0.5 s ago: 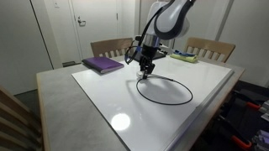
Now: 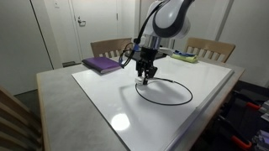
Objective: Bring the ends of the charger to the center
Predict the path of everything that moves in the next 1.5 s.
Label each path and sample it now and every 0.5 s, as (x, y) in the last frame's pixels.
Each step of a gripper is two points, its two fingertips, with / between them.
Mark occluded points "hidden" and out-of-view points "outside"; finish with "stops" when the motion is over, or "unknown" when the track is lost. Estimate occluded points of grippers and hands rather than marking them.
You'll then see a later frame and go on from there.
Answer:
gripper: (139, 80)/(145, 84) (146, 81)/(153, 85) (147, 80)/(156, 85) (145, 70)/(154, 77)

